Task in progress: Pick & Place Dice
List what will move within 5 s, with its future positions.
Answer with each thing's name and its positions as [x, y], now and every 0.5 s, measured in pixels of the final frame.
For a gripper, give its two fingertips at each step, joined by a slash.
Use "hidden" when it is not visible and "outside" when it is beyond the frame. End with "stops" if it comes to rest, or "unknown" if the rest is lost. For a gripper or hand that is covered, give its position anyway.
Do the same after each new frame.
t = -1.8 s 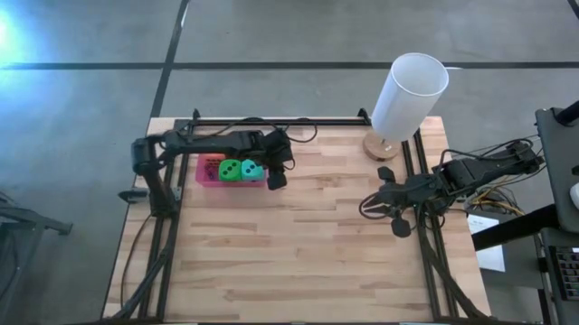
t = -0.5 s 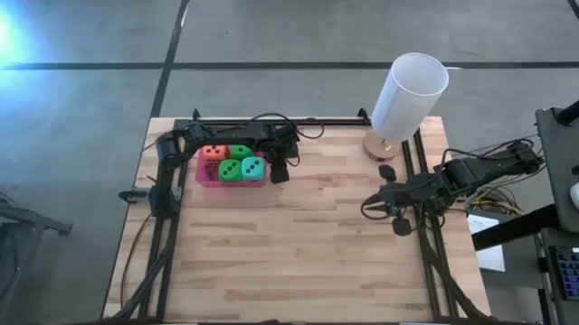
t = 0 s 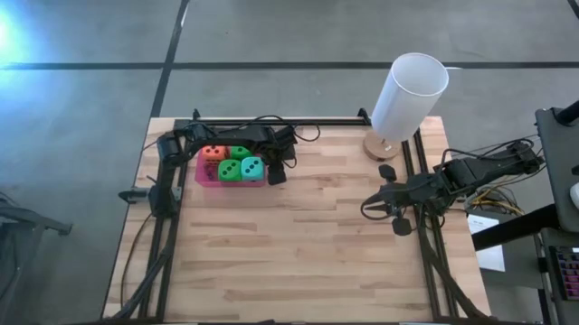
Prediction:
robot's left gripper: [278, 164]/[279, 169] [279, 164]/[280, 170] [280, 166]/[280, 168] [273, 148]/[274, 150] [229, 149]/[231, 150] [213, 169]/[215, 170] [215, 167]/[222, 168] [212, 168]/[223, 167] [221, 166]/[233, 165] [208, 170]/[220, 169] [208, 166]/[218, 166]

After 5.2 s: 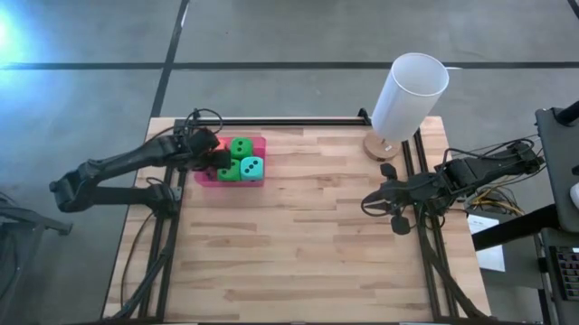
robot's left gripper: [212, 164]/[221, 163] [220, 150]/[222, 150] [211, 145]/[211, 145] [205, 147]/[205, 147] [196, 149]/[196, 149] [196, 149]/[196, 149] [211, 154]/[211, 154] [224, 158]/[224, 158] [224, 159]/[224, 159] [225, 162]/[225, 162] [226, 163]/[226, 163]
robot's right gripper: [364, 207]/[364, 204] [370, 200]/[370, 198] [387, 184]/[387, 184] [395, 180]/[395, 180] [407, 175]/[407, 175] [408, 175]/[408, 175] [398, 181]/[398, 181] [384, 190]/[384, 190] [377, 192]/[377, 192] [370, 199]/[370, 199] [370, 199]/[370, 199]

